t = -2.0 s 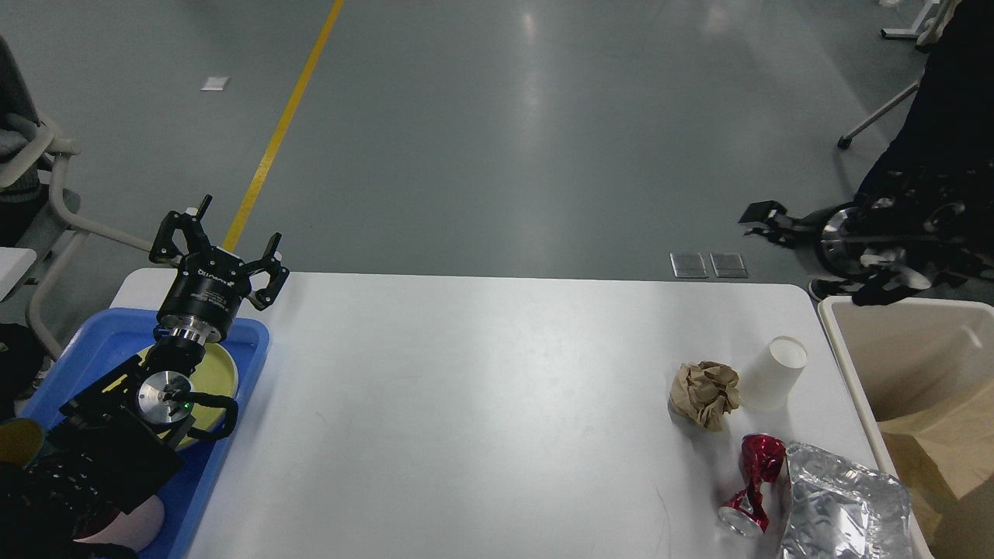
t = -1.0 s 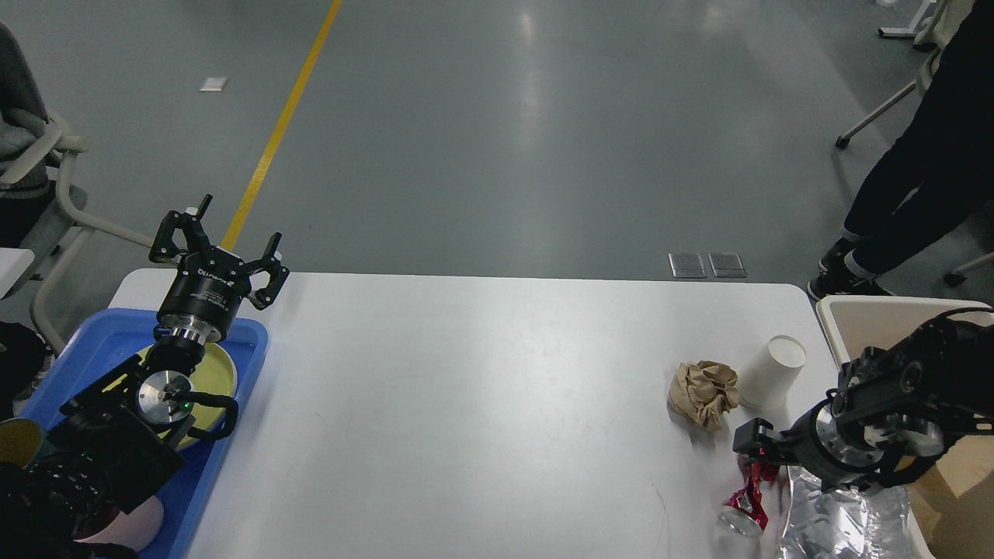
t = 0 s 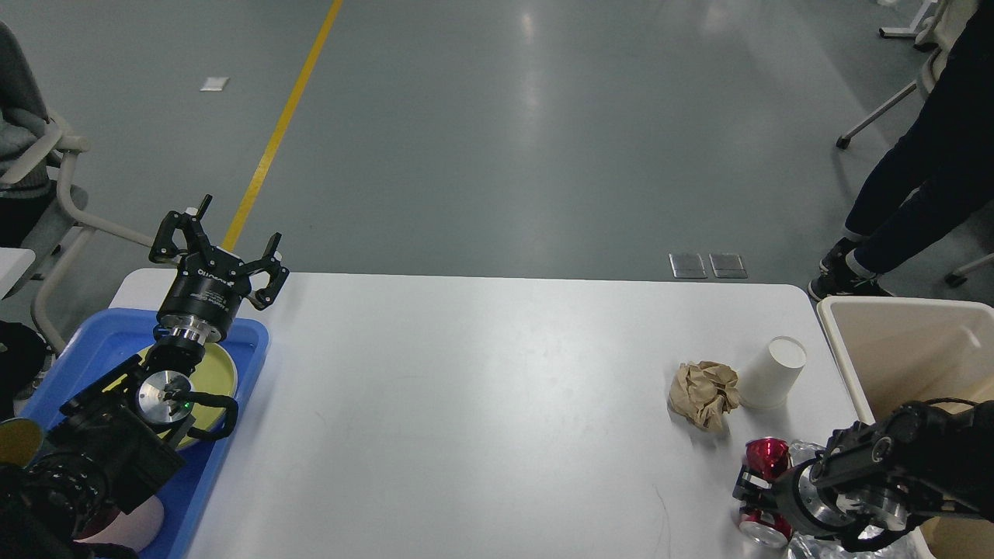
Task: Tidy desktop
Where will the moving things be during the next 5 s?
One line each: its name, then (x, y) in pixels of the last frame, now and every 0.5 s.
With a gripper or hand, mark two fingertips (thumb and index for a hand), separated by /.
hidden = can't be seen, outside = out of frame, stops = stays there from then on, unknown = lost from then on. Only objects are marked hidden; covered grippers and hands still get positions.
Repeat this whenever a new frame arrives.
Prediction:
crushed red can: (766, 491) (763, 446) (718, 341) (735, 296) (828, 289) hidden (902, 461) hidden hidden hidden hidden
silver foil bag: (850, 512) (845, 472) (807, 379) (832, 339) (919, 342) hidden (958, 525) stops
brown paper bag: (947, 463) (947, 463) (947, 463) (947, 463) (947, 461) (947, 455) (945, 446) (940, 432) (940, 419) stops
robot's right gripper: (762, 515)/(762, 515) (777, 498)/(777, 498) (731, 369)/(731, 369) (678, 320)/(678, 320) (905, 332)/(905, 332) (975, 361)/outside (972, 361)/outside (873, 237)/(936, 272) (649, 351)/(729, 365) (682, 385)/(745, 415) (688, 396)/(702, 413)

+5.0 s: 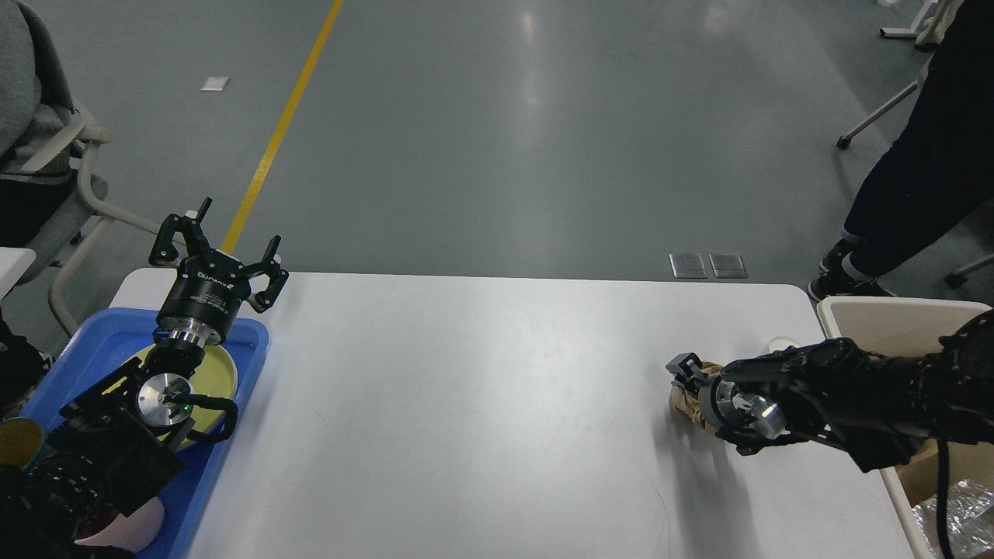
crumpled brown paper ball: (704, 394) (709, 384) (691, 322) (697, 322) (927, 335) (978, 374) (955, 368) (934, 365) (923, 363) stops
robot's right gripper: (688, 397)/(701, 412) (689, 402)/(689, 402) (668, 353)/(668, 353) (696, 359)/(696, 359) (927, 374)/(927, 374) (945, 379)/outside (925, 351)/(992, 389) (727, 214)/(790, 247) (687, 314)/(756, 333) (781, 343)/(843, 370) (772, 327)/(830, 360)

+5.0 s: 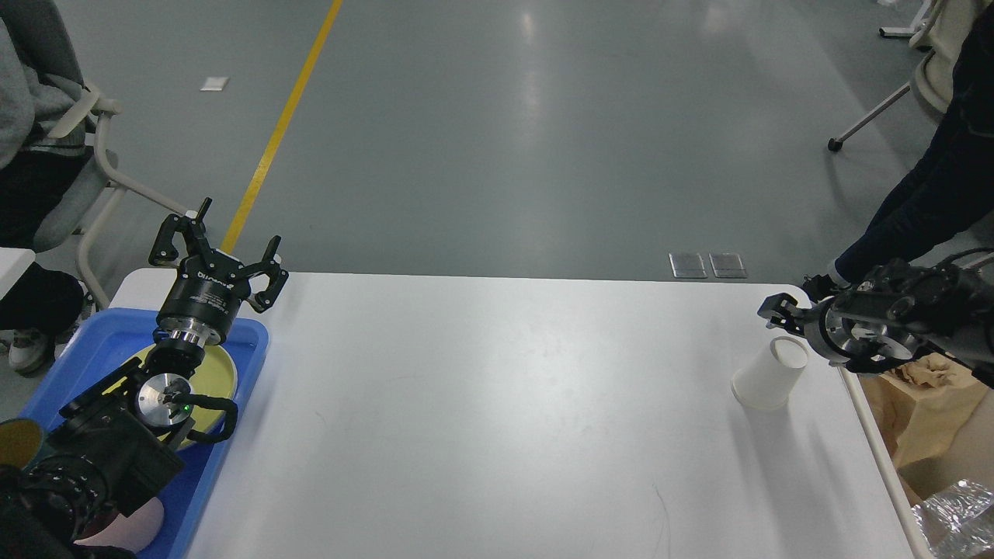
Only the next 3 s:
white paper cup: (770, 374) (771, 374) (772, 374) (722, 319) (752, 360) (951, 384) hidden
bystander's hand: outside outside outside outside outside (13, 152)/(22, 168) (76, 107)/(89, 121)
robot's right gripper: (772, 328)/(830, 361) (767, 341)/(816, 372) (786, 359)/(786, 359) (707, 287)/(707, 287) (744, 325)/(744, 325) (931, 349)/outside (935, 330)/outside

